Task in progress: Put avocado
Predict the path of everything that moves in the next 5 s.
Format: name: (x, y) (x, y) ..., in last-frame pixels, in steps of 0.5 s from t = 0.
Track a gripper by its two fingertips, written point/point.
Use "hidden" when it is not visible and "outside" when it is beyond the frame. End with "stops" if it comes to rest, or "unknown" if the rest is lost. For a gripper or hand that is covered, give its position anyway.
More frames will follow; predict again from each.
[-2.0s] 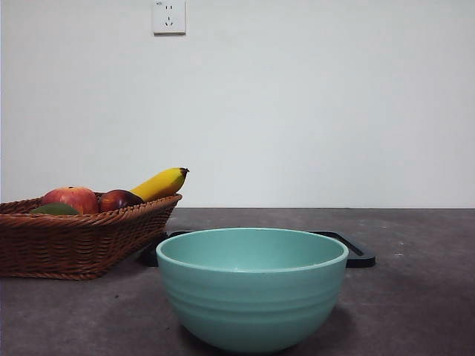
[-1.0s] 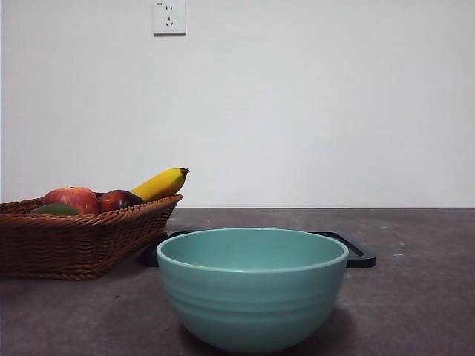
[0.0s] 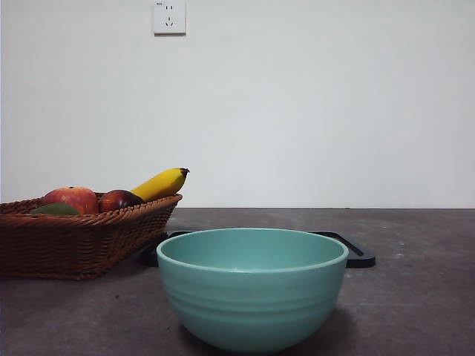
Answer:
green avocado: (55, 225) (55, 225) (55, 225) (55, 225) (53, 225) (47, 220) (50, 191) (113, 70) (189, 87) (234, 206) (246, 266)
left black gripper: outside outside (3, 139)/(43, 130) (13, 197)/(67, 191) (25, 228)/(75, 224) (28, 231)/(75, 232) (37, 197)/(84, 197) (97, 84)/(150, 70) (171, 103)/(234, 86) (216, 210)/(278, 220) (226, 268)/(288, 289)

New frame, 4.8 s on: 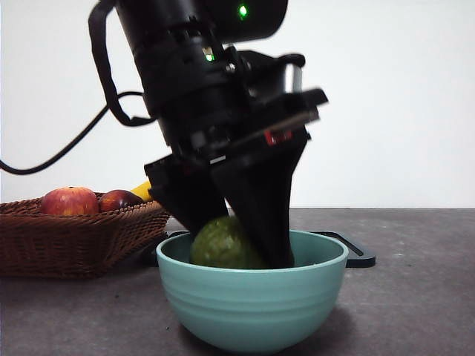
green avocado: (241, 257) (253, 281) (253, 281) (253, 281) (253, 281) (253, 281) (229, 274) (230, 178) (243, 196) (245, 215) (244, 220)
teal bowl: (252, 288) (252, 288) (252, 288) (252, 288) (252, 288) (252, 288) (237, 287) (235, 185) (247, 200) (249, 219) (249, 225)
left black gripper: (224, 261)/(284, 282) (230, 277)/(295, 296) (203, 111)/(251, 85) (59, 26)/(73, 0) (39, 19)/(51, 0) stops
right black gripper: outside outside outside (423, 10)/(455, 66) (339, 117)/(376, 152) (277, 242)/(311, 248) (274, 254)/(288, 255) (273, 165)/(281, 167) (279, 183)/(286, 184) (273, 203)/(294, 205) (291, 107)/(322, 116)

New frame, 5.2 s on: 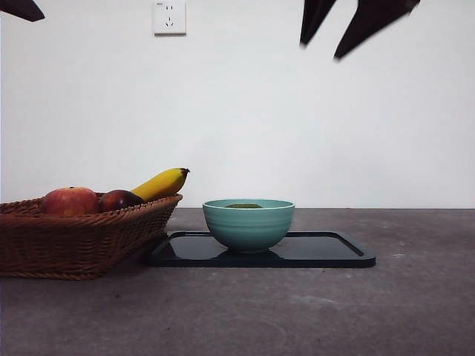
right black gripper: (303, 45)/(336, 59) (371, 0)/(398, 17) outside outside outside outside outside outside outside outside outside

